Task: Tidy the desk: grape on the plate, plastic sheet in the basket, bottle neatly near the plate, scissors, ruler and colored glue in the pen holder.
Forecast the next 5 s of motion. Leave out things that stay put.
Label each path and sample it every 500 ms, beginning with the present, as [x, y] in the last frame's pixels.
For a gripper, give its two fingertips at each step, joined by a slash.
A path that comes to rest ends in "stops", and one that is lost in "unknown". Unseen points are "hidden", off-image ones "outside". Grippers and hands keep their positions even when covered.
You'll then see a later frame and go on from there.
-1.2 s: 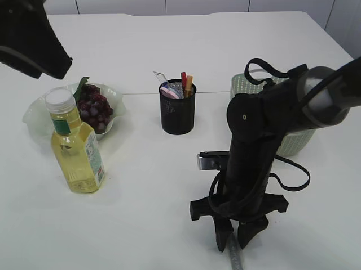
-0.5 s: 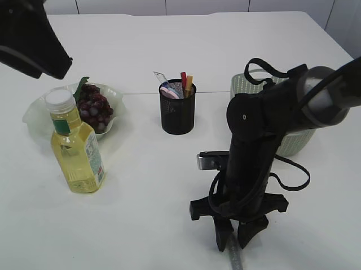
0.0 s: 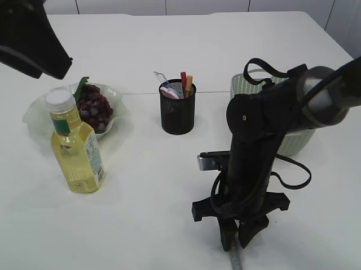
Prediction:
silver glitter glue pen: [234, 249] [236, 247] [234, 235] [229, 200] [228, 151] [186, 56] [184, 36] [179, 48] [178, 54] [179, 56] [177, 73]
robot's left gripper: [44, 69]/[63, 69] [44, 69]/[63, 69] [44, 69]/[63, 69] [44, 69]/[63, 69] [44, 69]/[62, 69] [43, 68]/[62, 69] [38, 66]/[57, 67] [31, 62]/[50, 64] [28, 60]/[46, 63] stops
robot's right gripper: [225, 249]/[240, 247] [230, 248]/[237, 247] [228, 239]/[232, 238] [229, 195]/[232, 194] [223, 146]/[226, 144] [184, 52]/[187, 51] [185, 23]/[188, 22] [175, 45]/[178, 45] [175, 46]/[178, 46] [176, 49]/[179, 48] [168, 52]/[183, 48]

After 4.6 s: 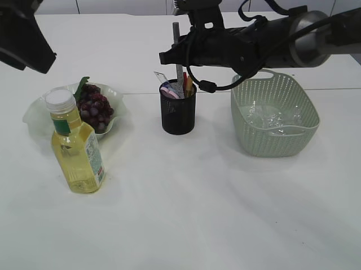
silver glitter glue pen: [179, 57] [177, 76] [177, 84] stops
robot's left gripper: [28, 60]/[46, 63] [28, 60]/[46, 63] [19, 54]/[38, 57] outside/[5, 30] outside outside outside stops
robot's right gripper: [176, 50]/[180, 49] [167, 52]/[183, 48] [179, 48]/[198, 45] [196, 66]/[218, 64] [181, 66]/[204, 66] outside outside outside stops

